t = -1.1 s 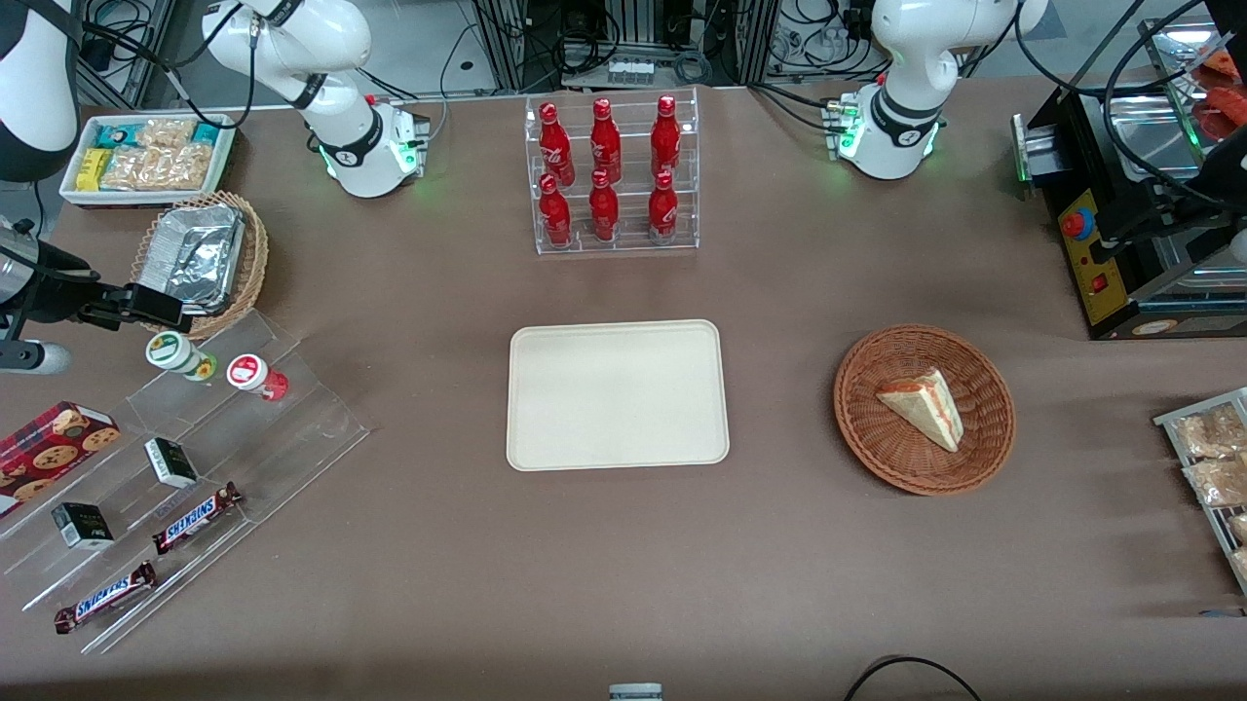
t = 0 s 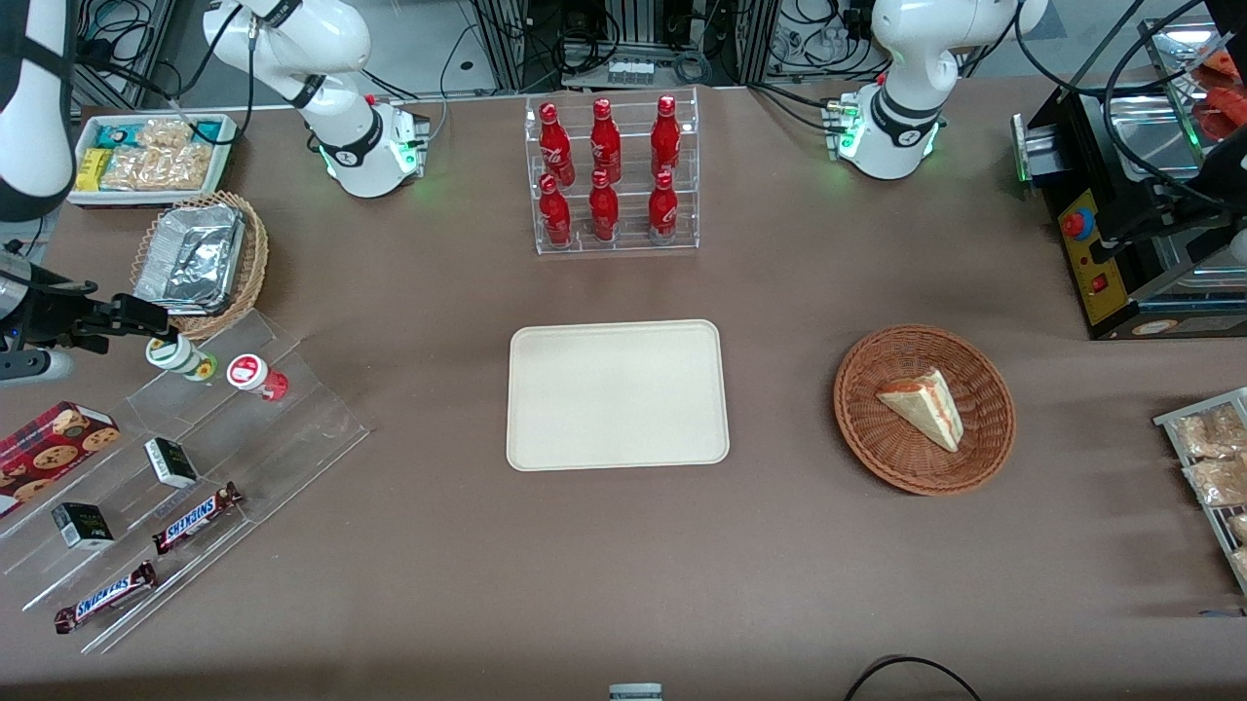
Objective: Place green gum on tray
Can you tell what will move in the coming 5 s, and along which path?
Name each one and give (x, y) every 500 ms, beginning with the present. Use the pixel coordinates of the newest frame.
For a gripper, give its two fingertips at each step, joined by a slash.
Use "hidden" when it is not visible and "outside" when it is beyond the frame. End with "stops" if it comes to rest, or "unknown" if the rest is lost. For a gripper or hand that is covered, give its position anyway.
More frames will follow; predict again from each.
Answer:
green-lidded gum bottle: (181, 356) (181, 356) (181, 356) (181, 356) (181, 356) (181, 356) (181, 356) (153, 349) (210, 340) (341, 335) (471, 331)
gripper: (111, 348)/(175, 338) (94, 371)/(159, 345) (116, 376)/(176, 349) (136, 372)/(193, 345) (143, 369)/(198, 341) (139, 366)/(195, 339) (155, 361)/(194, 342) (133, 352)/(169, 333) (121, 344)/(163, 322) (270, 324)/(311, 308) (445, 323)/(484, 315)

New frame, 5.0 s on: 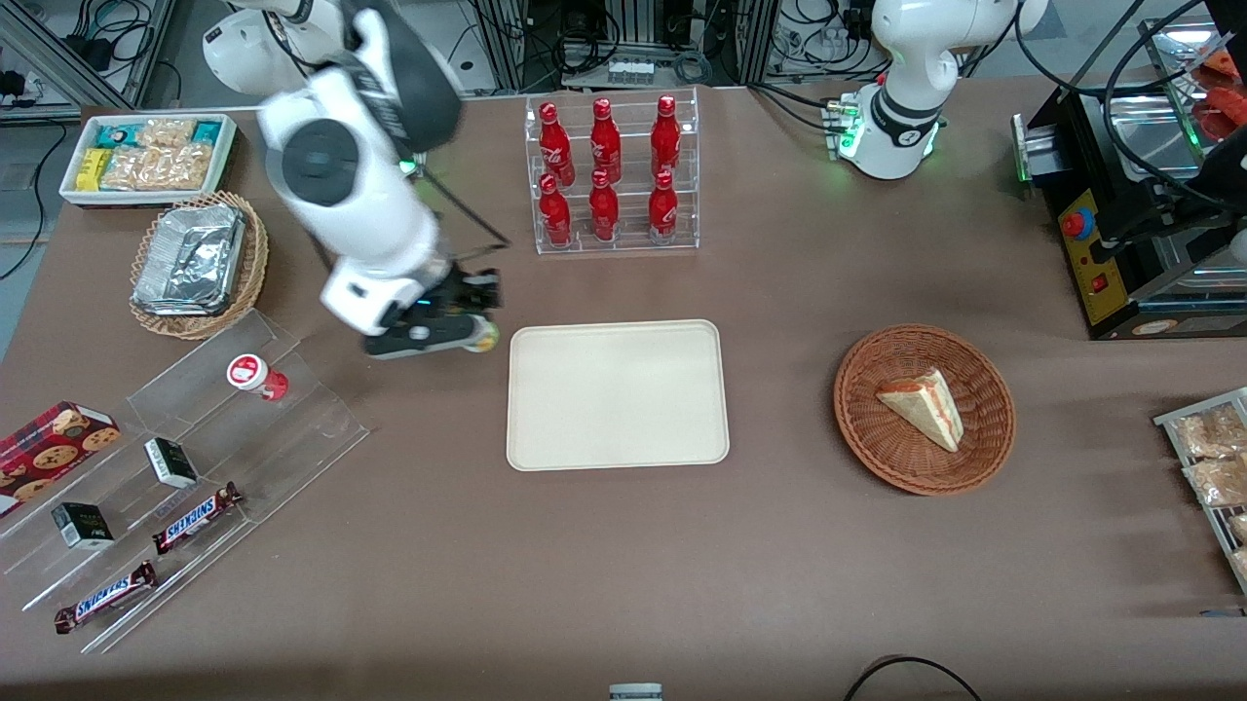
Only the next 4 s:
green-lidded gum bottle: (471, 331) (567, 353) hidden hidden hidden hidden (614, 372) stops
gripper: (445, 323)/(484, 315) (549, 344)/(585, 342) (589, 358)/(623, 358) (597, 362)/(629, 362) (598, 368)/(629, 368) (587, 373)/(638, 373) (532, 372)/(589, 372) (390, 353)/(452, 350) (227, 350)/(289, 344)

